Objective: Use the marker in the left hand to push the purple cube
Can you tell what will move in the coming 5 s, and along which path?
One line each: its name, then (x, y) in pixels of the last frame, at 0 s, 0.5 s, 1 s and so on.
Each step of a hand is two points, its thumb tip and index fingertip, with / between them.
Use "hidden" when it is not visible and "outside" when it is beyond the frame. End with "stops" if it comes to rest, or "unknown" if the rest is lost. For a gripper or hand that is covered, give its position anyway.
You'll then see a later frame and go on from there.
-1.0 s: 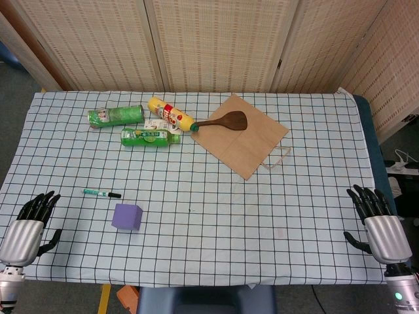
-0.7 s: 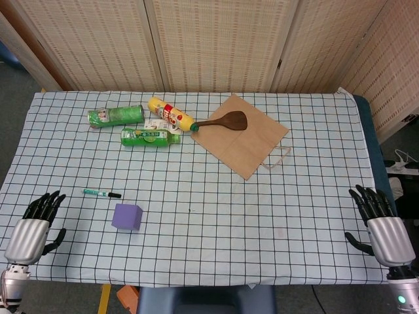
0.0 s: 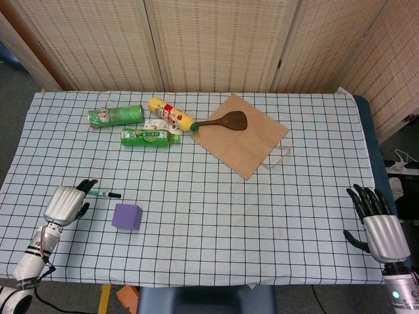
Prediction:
green marker with black cap: (102, 193) (102, 193) (102, 193) (102, 194) (103, 194) (104, 194) (91, 205) (102, 213) (112, 217) (127, 218) (141, 223)
purple cube: (127, 217) (127, 217) (127, 217) (127, 217) (127, 217) (127, 217) (127, 217) (135, 220) (144, 222) (158, 224) (170, 226)
left robot hand: (88, 204)/(97, 181) (96, 199)/(103, 183) (99, 198)/(106, 185) (97, 198)/(103, 184) (98, 198)/(103, 184) (99, 198)/(103, 184) (85, 208)/(90, 196) (98, 216)/(102, 204) (108, 221)/(114, 209) (122, 222)/(129, 210) (136, 226)/(143, 215)
right robot hand: (344, 232)/(348, 190) (342, 232)/(344, 190) (342, 232)/(344, 190) (342, 233)/(343, 191) (341, 234)/(342, 192) (340, 235)/(340, 193) (338, 237)/(338, 196) (338, 240)/(337, 198) (339, 243)/(338, 200) (342, 243)/(342, 200) (345, 246)/(347, 201)

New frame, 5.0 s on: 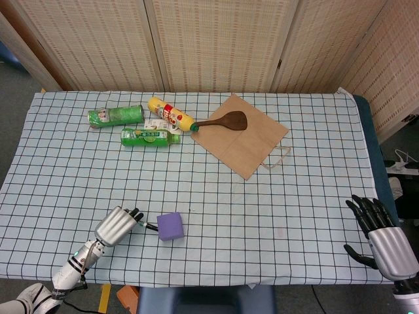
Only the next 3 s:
green marker with black cap: (141, 223) (162, 224) (175, 218) (183, 210) (186, 206) (160, 201) (122, 196)
purple cube: (170, 226) (189, 224) (201, 216) (210, 210) (219, 206) stops
left robot hand: (136, 226)/(143, 215) (157, 227)/(164, 217) (170, 220)/(177, 209) (179, 213)/(186, 202) (182, 208)/(189, 197) (155, 204)/(161, 193) (116, 199)/(121, 187)
right robot hand: (345, 246)/(347, 201) (352, 250)/(357, 204) (360, 250)/(367, 204) (365, 248)/(375, 202) (365, 246)/(374, 200) (361, 247)/(368, 201) (357, 247)/(363, 201)

